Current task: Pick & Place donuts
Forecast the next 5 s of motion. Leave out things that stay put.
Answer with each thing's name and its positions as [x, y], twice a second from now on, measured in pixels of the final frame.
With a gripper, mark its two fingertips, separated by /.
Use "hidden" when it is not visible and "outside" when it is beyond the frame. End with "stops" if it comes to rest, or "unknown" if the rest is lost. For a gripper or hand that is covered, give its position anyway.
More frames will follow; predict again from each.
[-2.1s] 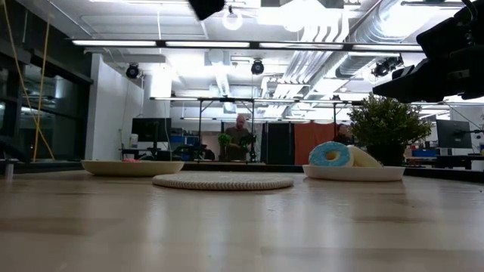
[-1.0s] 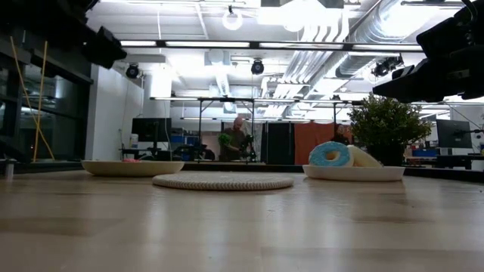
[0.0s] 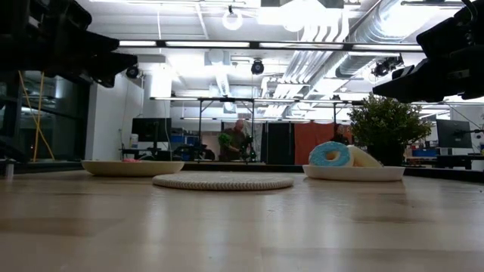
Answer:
robot's left gripper: [138, 59]/[122, 45] [133, 55]/[116, 40] [126, 67]/[109, 54] [128, 74]/[114, 63] [125, 70]/[121, 66] [124, 76]/[124, 76] stops
robot's right gripper: [376, 113]/[376, 113] [376, 113]/[376, 113] [376, 113]/[376, 113] [376, 113]/[376, 113] [376, 113]/[376, 113] [376, 113]/[376, 113] [376, 113]/[376, 113] [373, 113]/[373, 113] [366, 100]/[366, 100] [364, 136]/[365, 136] [358, 149]/[374, 156]

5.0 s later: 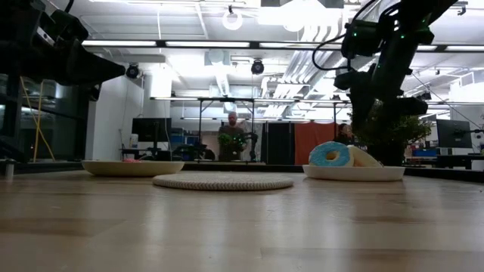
blue frosted donut: [331, 156] [331, 156] [331, 156] [332, 156] [334, 156] [334, 156] [334, 156] [334, 156] [331, 156] [322, 156] [313, 156]
cream-colored donut: [362, 160] [362, 160] [362, 160] [363, 160] [368, 158] [371, 150] [372, 157] [373, 164] [369, 167] [362, 167] [354, 163]
white plate: [354, 172] [354, 172] [354, 172] [355, 172] [357, 173] [356, 173] [354, 173] [351, 173] [347, 172] [340, 172] [332, 172]
robot's right gripper: [358, 149]/[374, 156] [343, 164]/[365, 172] [344, 164]/[365, 172] [347, 165]/[361, 170] [353, 166]/[363, 170] [369, 153]/[376, 156] [380, 162]/[382, 163] [377, 178]/[374, 176] [370, 184]/[367, 183] [362, 184]/[360, 184] [353, 176]/[352, 175]

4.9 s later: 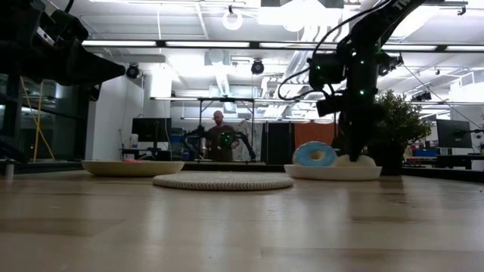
blue frosted donut: [315, 156] [309, 156] [307, 156] [306, 156] [304, 156] [303, 156] [303, 156] [303, 156] [304, 156] [303, 152] [303, 137]
cream-colored donut: [355, 163] [350, 163] [346, 162] stops
white plate: [333, 172] [327, 172] [324, 172] stops
robot's right gripper: [356, 178]/[355, 177] [350, 176]/[349, 176] [346, 178]/[345, 176] [345, 177]/[344, 176] [343, 170]/[342, 168] [327, 147]/[324, 149] [310, 158]/[306, 157] [305, 166]/[305, 166] [302, 163]/[307, 167] [305, 164]/[307, 166] [301, 139]/[302, 141]

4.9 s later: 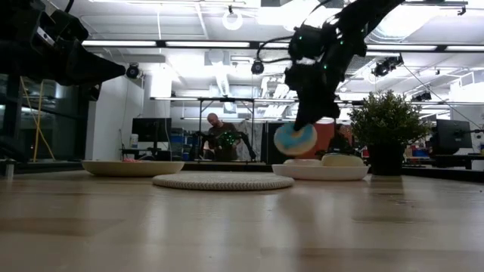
blue frosted donut: [296, 138] [331, 131] [336, 143] [339, 153] [329, 156] [312, 154] stops
cream-colored donut: [343, 162] [343, 162] [343, 163] [342, 164] [335, 165] [326, 163] stops
pale pink donut: [303, 165] [303, 165] [303, 165] [303, 165] [296, 165] [287, 165] stops
white plate: [321, 172] [321, 172] [321, 172] [320, 172] [312, 172] [302, 171] stops
robot's right gripper: [298, 146]/[300, 148] [333, 139]/[336, 142] [342, 154]/[346, 158] [346, 166]/[350, 169] [332, 177]/[337, 181] [318, 167]/[321, 170] [317, 166]/[321, 170] [314, 163]/[324, 172] [309, 158]/[323, 169] [309, 141]/[321, 151] [322, 97]/[324, 105]

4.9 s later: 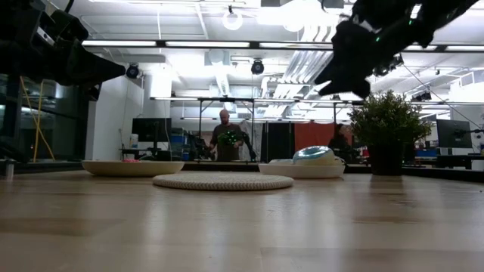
robot's right gripper: [315, 102]/[319, 112] [361, 83]/[361, 84] [386, 93]/[386, 93] [373, 69]/[373, 69] [361, 69]/[361, 69] [372, 90]/[372, 90] [388, 74]/[388, 74] [394, 45]/[394, 45] [404, 41]/[404, 41] [389, 75]/[389, 75] [384, 86]/[384, 86]

